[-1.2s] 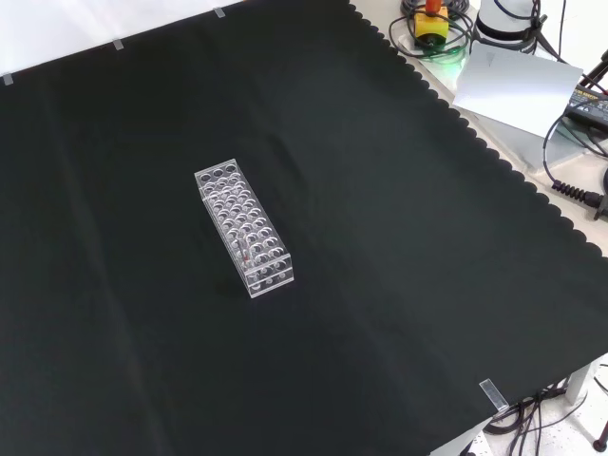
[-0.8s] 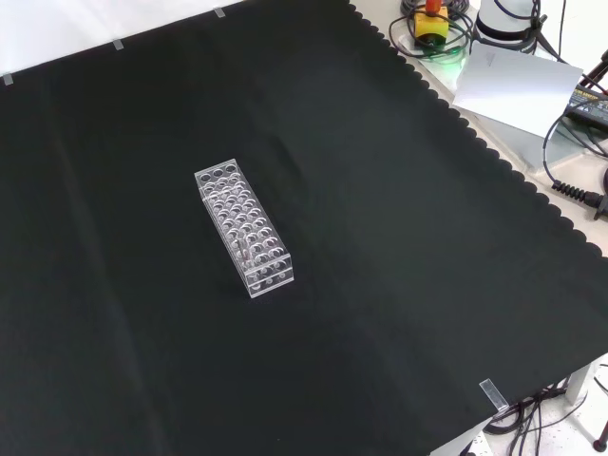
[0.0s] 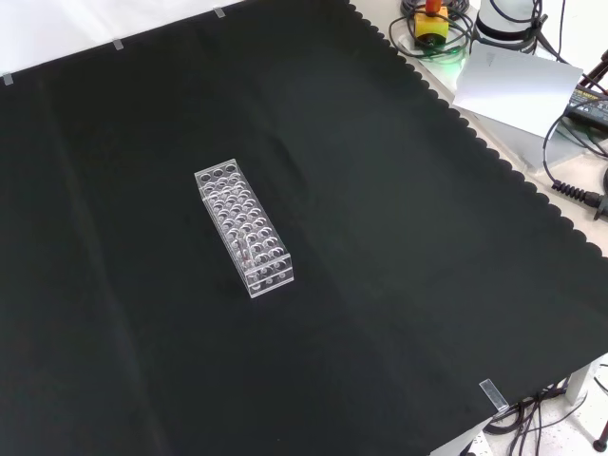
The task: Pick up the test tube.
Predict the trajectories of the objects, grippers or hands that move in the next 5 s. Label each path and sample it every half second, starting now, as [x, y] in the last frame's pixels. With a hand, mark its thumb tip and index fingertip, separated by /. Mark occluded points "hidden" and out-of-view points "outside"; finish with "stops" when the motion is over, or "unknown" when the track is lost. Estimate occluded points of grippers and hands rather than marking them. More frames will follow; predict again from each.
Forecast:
white five-fingered robot hand: outside [303, 28]/[230, 17] [293, 65]/[218, 61] [282, 119]/[208, 125] [280, 167]/[212, 180] [279, 202]/[220, 217] [271, 220]/[218, 235] [264, 235]/[214, 248] [264, 242]/[215, 254] [264, 246]/[217, 257] [263, 248]/[227, 257]

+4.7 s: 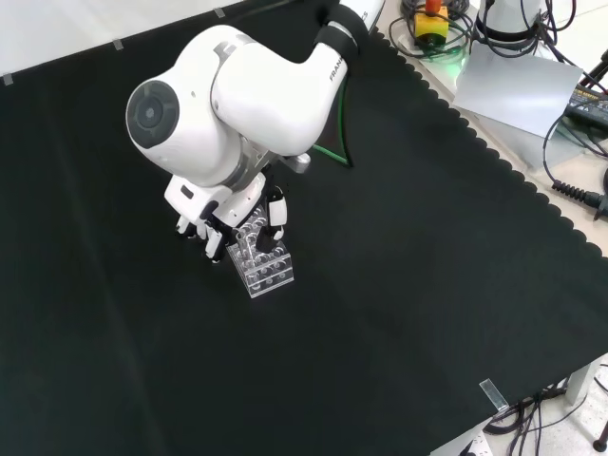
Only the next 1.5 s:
clear glass test tube: [247, 257] [249, 257] [247, 255] [239, 241]
white five-fingered robot hand: [263, 248]/[218, 259] [262, 249]/[233, 256] [257, 248]/[235, 252] [246, 235]/[223, 234]

